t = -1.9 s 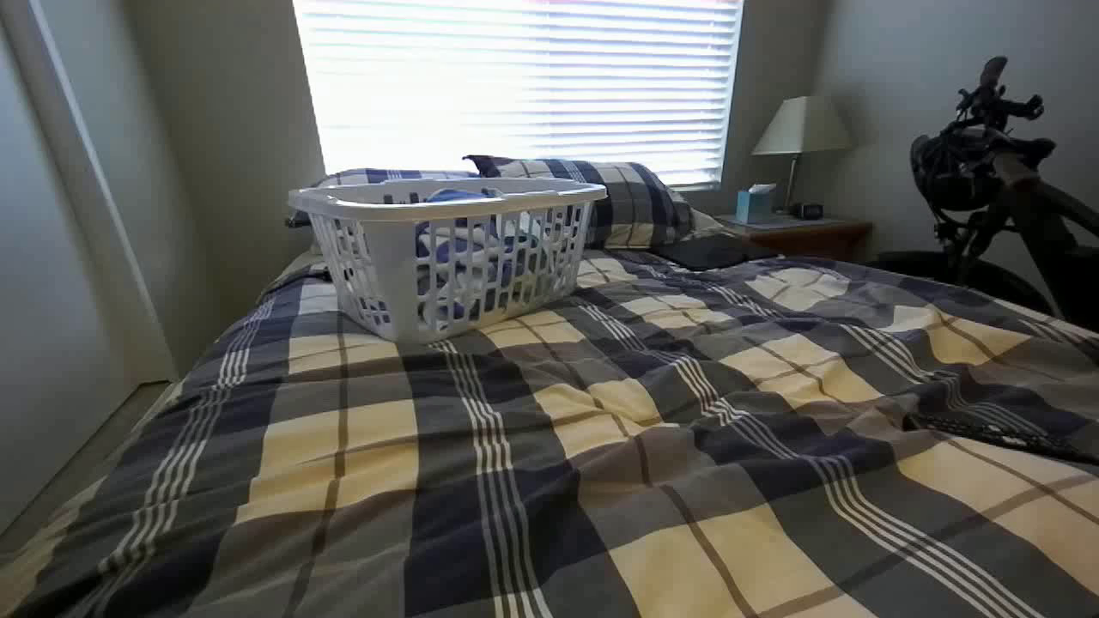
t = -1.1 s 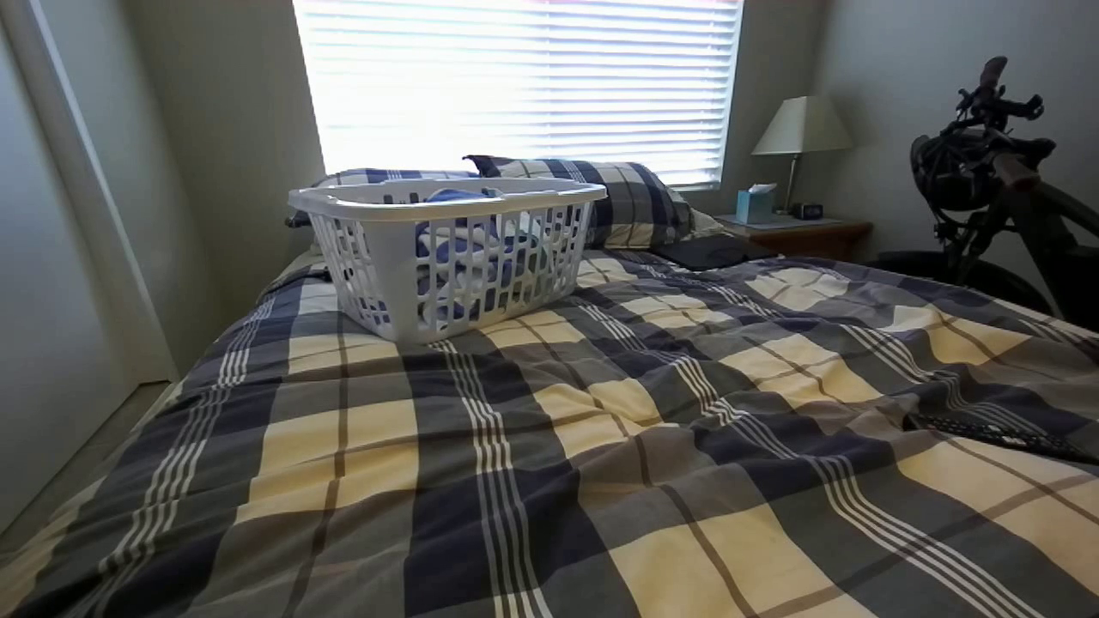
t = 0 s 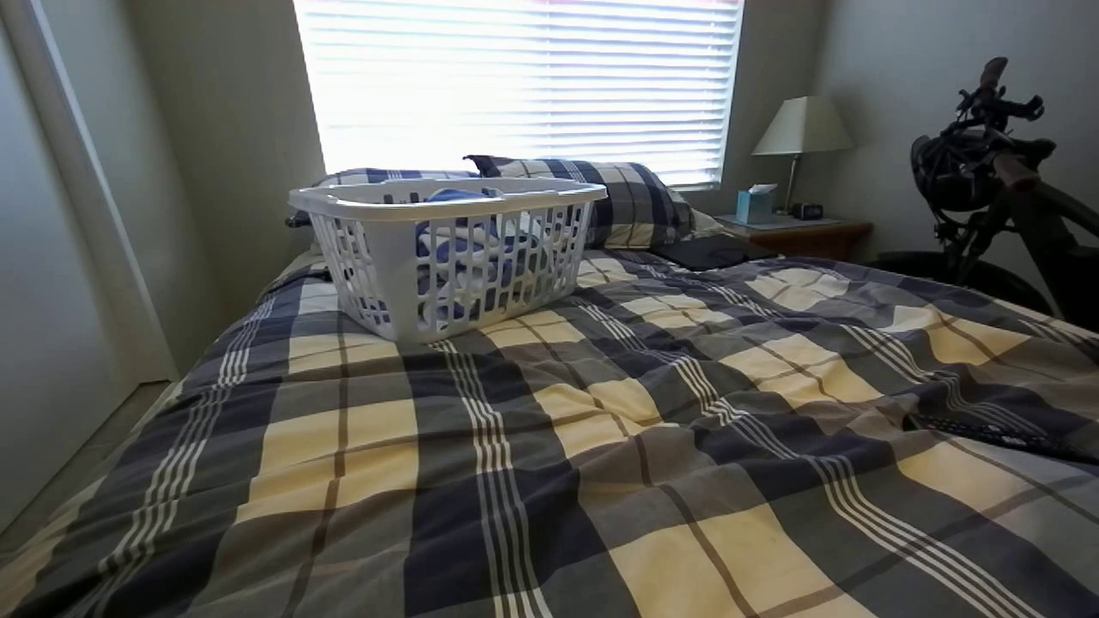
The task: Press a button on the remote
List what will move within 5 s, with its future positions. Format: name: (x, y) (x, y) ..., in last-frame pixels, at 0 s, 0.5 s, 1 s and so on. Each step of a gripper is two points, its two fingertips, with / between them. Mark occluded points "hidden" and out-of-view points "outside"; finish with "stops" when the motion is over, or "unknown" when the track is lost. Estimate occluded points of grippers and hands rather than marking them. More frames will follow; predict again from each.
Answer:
gripper: outside outside (1056, 381)/(1055, 381) (1015, 411)/(1015, 411) (1013, 410)/(1013, 410) (980, 417)/(979, 417) (945, 427)/(945, 427) (939, 434)/(938, 434) (936, 428)/(935, 428) (944, 428)/(943, 428) (949, 425)/(948, 425)

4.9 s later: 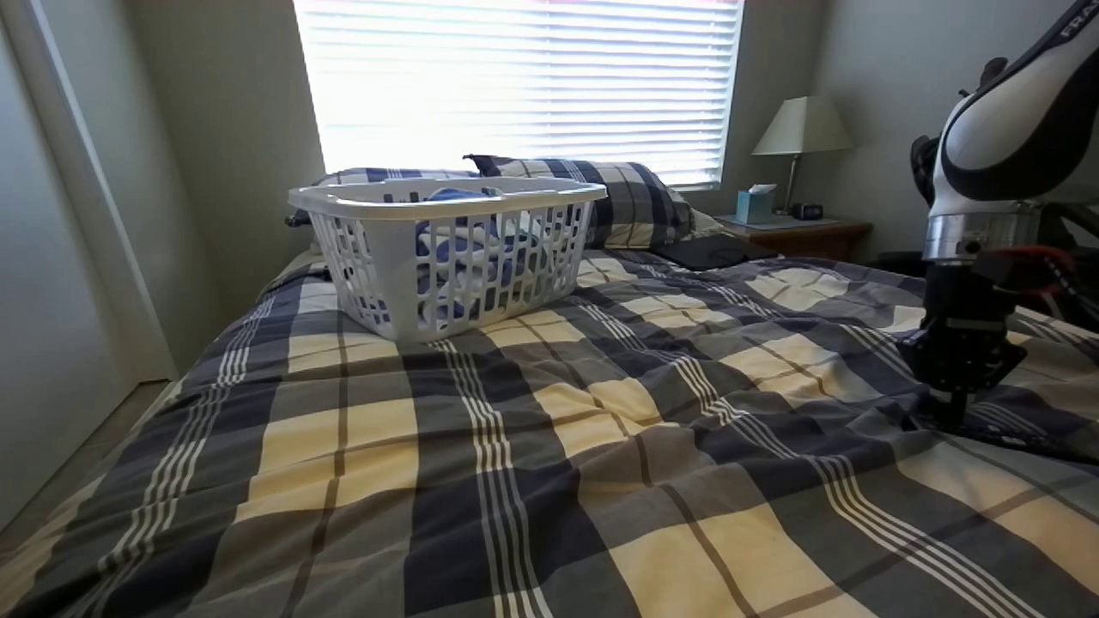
gripper: (949, 426)/(948, 426) (947, 421)/(946, 421) (944, 415)/(943, 415) (935, 409)/(934, 409) (937, 408)/(936, 408) (935, 409)/(934, 409) (939, 413)/(938, 413) (935, 417)/(934, 417) (933, 420)/(933, 420) (936, 439)/(936, 440) (932, 434)/(932, 434)

